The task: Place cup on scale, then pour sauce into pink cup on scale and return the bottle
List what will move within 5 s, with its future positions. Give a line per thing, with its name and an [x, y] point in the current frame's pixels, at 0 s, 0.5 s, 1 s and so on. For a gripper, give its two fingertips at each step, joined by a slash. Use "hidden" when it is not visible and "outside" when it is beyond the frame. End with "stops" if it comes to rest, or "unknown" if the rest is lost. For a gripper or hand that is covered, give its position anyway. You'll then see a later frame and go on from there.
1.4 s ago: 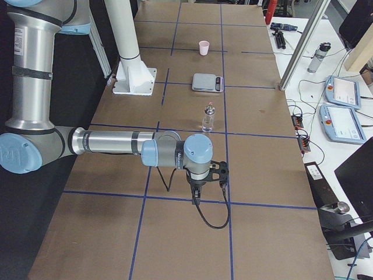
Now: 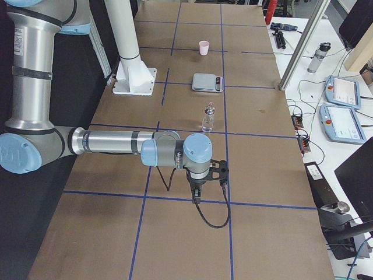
robot's left gripper: outside outside/[211, 1] [212, 7]/[209, 10] [209, 18]/[208, 22] [205, 28]/[205, 33] [203, 33]/[203, 39] [205, 36]/[205, 42] [205, 38]/[205, 44] [204, 40]/[204, 45] [204, 43]/[204, 43] [201, 40]/[201, 40]
robot's right gripper: [197, 178]/[197, 199] [198, 177]/[197, 198] [198, 177]/[198, 198] [200, 174]/[200, 195] [200, 173]/[200, 194] [201, 172]/[201, 193] [201, 172]/[201, 192] stops

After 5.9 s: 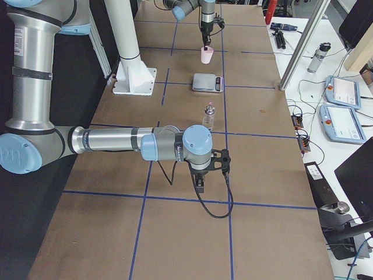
pink cup: [206, 55] [206, 64] [206, 71] [207, 73] stops
robot's left gripper: [206, 49]/[206, 49] [204, 61]/[204, 62] [205, 66]/[206, 66] [207, 68]/[207, 68] [206, 66]/[208, 69] [206, 57]/[210, 63] [208, 48]/[211, 54] [209, 35]/[210, 40] [214, 24]/[213, 30] [219, 16]/[217, 23] [222, 9]/[220, 17]
robot's right gripper: [200, 167]/[200, 187] [200, 166]/[201, 187] [201, 165]/[201, 186] [201, 164]/[201, 185] [201, 163]/[201, 184] [201, 153]/[201, 173] [193, 129]/[191, 149] [192, 112]/[188, 130] [189, 106]/[185, 122] [190, 104]/[187, 118] [194, 104]/[193, 117]

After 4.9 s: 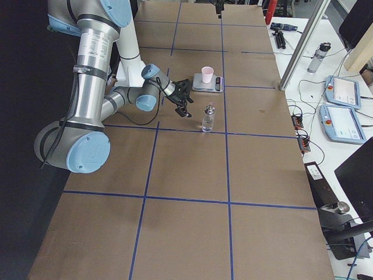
clear glass sauce bottle: [208, 118] [208, 118] [208, 118] [208, 118] [208, 118] [208, 118] [208, 118] [208, 118] [210, 111] [213, 103] [217, 93]
robot's left gripper: [222, 10]/[220, 17] [223, 8]/[220, 15] [224, 7]/[221, 15] [225, 7]/[222, 15] [226, 3]/[223, 11] [226, 3]/[223, 11] [226, 3]/[223, 11] [226, 3]/[223, 11] outside/[225, 8] stops
robot's right gripper: [193, 103]/[191, 116] [199, 109]/[199, 121] [201, 112]/[202, 124] [203, 114]/[204, 126] [204, 115]/[205, 126] [206, 114]/[208, 125] [208, 114]/[210, 125] [210, 115]/[211, 125] [213, 108]/[214, 116] [214, 100]/[217, 106] [218, 93]/[221, 97]

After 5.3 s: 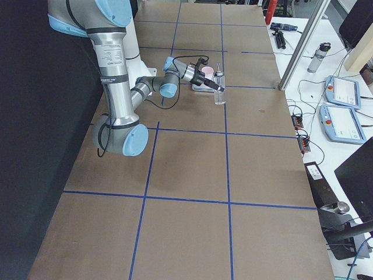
clear glass sauce bottle: [219, 87] [221, 81] [222, 78] [221, 80] [219, 81] [218, 81] [217, 82] [216, 81] [216, 80] stops
robot's left gripper: outside/[227, 3] outside outside outside outside stops
robot's right gripper: [221, 88]/[224, 90] [222, 82]/[226, 81] [224, 82]/[228, 80] [223, 83]/[226, 78] [221, 84]/[223, 78] [219, 84]/[221, 78] [218, 84]/[219, 77] [218, 84]/[220, 76] [219, 82]/[220, 74] stops

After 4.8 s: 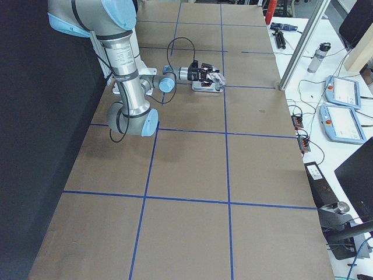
clear glass sauce bottle: [216, 78] [216, 78] [216, 78] [216, 78] [216, 75] [217, 71] [218, 70] [219, 72] [221, 74] [220, 85] [218, 98]
robot's right gripper: [219, 82]/[220, 72] [219, 81]/[220, 72] [219, 81]/[220, 72] [219, 81]/[220, 72] [219, 79]/[220, 71] [219, 75]/[221, 67] [219, 71]/[221, 65] [218, 69]/[221, 67] [223, 74]/[225, 75] [223, 90]/[224, 94] [222, 101]/[221, 107]

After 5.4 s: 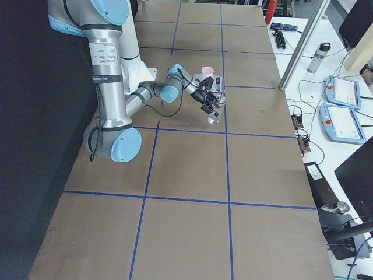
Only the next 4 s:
clear glass sauce bottle: [217, 109] [215, 114] [213, 118] [212, 118] [210, 119] stops
robot's right gripper: [220, 109]/[218, 116] [218, 113]/[215, 120] [217, 117]/[214, 124] [213, 117]/[211, 125] stops

